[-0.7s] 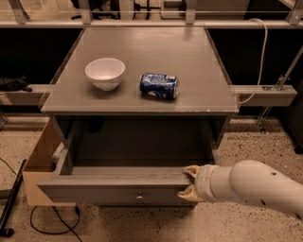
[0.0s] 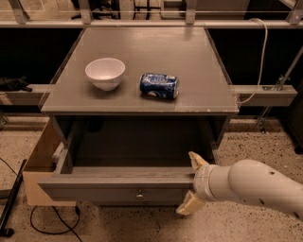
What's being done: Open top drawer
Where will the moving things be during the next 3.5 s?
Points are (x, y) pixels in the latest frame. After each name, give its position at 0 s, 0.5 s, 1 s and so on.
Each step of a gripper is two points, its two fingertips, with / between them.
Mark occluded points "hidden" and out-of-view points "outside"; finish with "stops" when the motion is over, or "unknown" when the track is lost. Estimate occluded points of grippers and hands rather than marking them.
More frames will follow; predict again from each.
gray wooden drawer: (134, 156) (134, 159) (134, 162) (134, 165) (133, 169) stops
white gripper with tan fingers: (190, 153)/(177, 211) (187, 165)/(175, 213) (185, 173)/(175, 212) (184, 179)/(177, 210) (183, 185)/(178, 207) (182, 188)/(178, 211) (182, 189)/(178, 211) (182, 188)/(177, 227)

